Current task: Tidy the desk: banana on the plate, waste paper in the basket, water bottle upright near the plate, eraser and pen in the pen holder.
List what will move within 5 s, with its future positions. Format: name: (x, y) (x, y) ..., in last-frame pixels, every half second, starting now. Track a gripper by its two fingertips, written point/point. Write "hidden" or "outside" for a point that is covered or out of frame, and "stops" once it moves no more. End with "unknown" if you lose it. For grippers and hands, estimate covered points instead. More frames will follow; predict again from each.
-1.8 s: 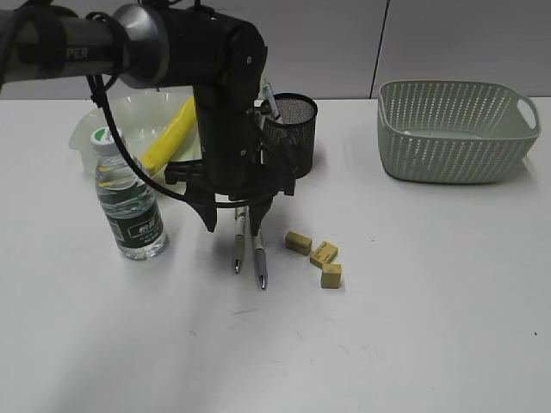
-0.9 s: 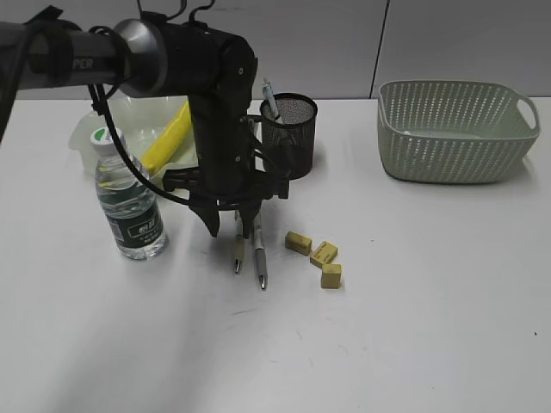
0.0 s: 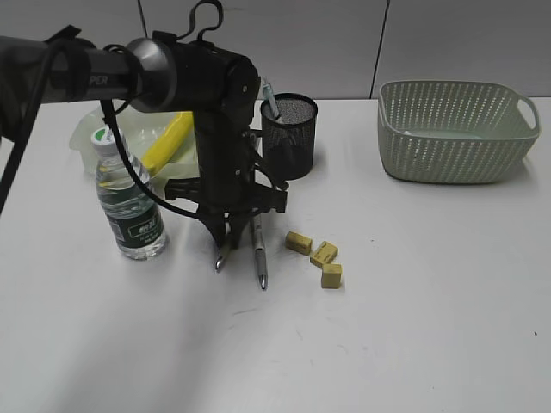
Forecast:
beige pen: (232, 231) (237, 207) (251, 120) (286, 77) (321, 40) (306, 41) (305, 76) (297, 120) stops
robot's left gripper: (226, 240)/(237, 241) (228, 218)/(235, 219) (240, 133)/(248, 133) (300, 53)/(307, 52) (316, 77)/(322, 77) (303, 74)/(309, 74) (298, 104)/(303, 105) (292, 92)/(309, 95) (283, 32)/(304, 34) outside outside

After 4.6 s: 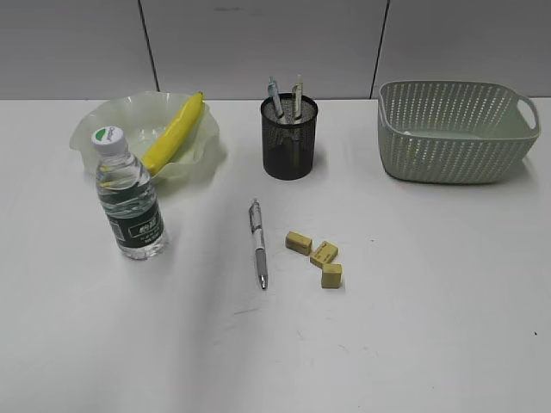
white pen with grey grip: (258, 244) (258, 244) (258, 244) (258, 244) (258, 244) (258, 244) (258, 244) (258, 244) (257, 246) (262, 94) (267, 3)
robot's right gripper: outside outside outside outside (427, 125)/(461, 107) (285, 172)/(315, 160) (251, 216)/(278, 207) (244, 240)/(271, 231) (254, 243)/(261, 240) (238, 117)/(247, 114) outside

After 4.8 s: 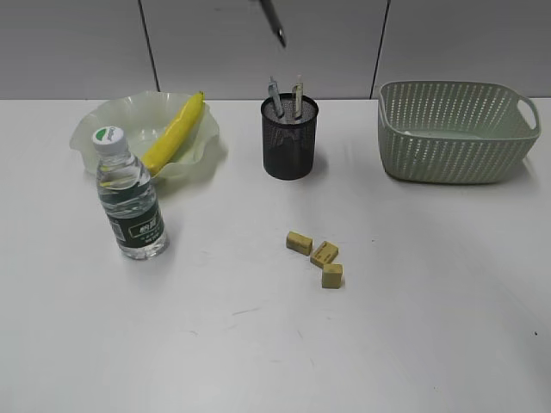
white pen with grey grip: (266, 3) (269, 2) (268, 41) (272, 82) (280, 117) (281, 123) stops
robot's right gripper: outside outside (268, 52)/(275, 51) (268, 83)/(275, 82) (266, 92)/(285, 87) (285, 89)/(316, 81) (381, 42)/(423, 28) outside outside stops

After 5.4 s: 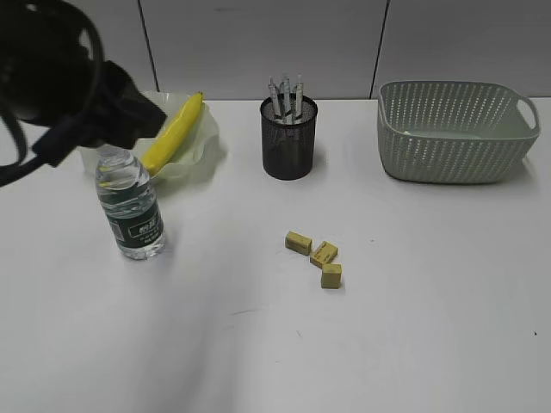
yellow eraser: (299, 243) (299, 243) (299, 243) (299, 243) (299, 243) hidden (298, 218) (307, 116) hidden hidden hidden
robot's left gripper: (135, 110)/(159, 125) (236, 99)/(262, 128) (262, 144)/(273, 177) (289, 189)/(292, 212) (297, 218)/(298, 240) (297, 234)/(298, 257) (293, 239)/(293, 245) (313, 102)/(314, 110) (291, 70)/(293, 76) (291, 108)/(294, 114) (290, 96)/(299, 120)

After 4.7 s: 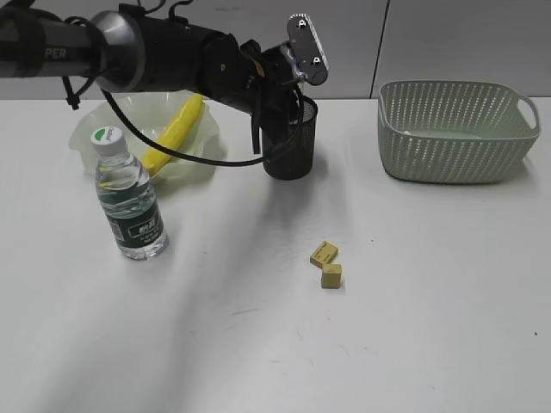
robot's left gripper: (291, 105)/(295, 116) (290, 77)/(301, 103) outside/(302, 7) (214, 14)/(235, 31) (61, 5)/(88, 23) outside outside stops
robot's right gripper: outside outside outside outside outside outside outside outside (400, 226)/(421, 192) (344, 289)/(356, 255) (325, 270)/(337, 241)

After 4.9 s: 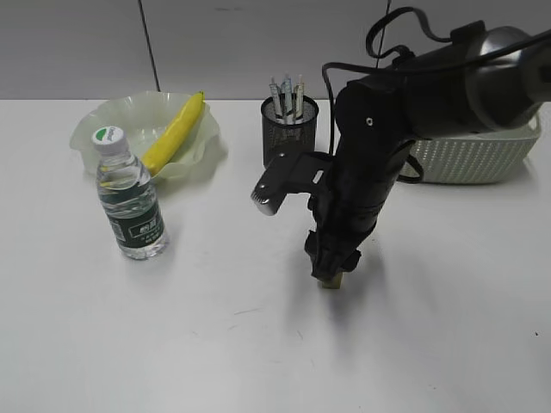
robot's right gripper: (323, 270)/(335, 240) (332, 278)/(340, 259) (330, 235)/(333, 227) (276, 76)/(283, 70) (286, 71)/(294, 67) (278, 102)/(285, 99) (268, 100)/(295, 89) (310, 73)/(341, 58) (443, 116)/(481, 92) outside outside

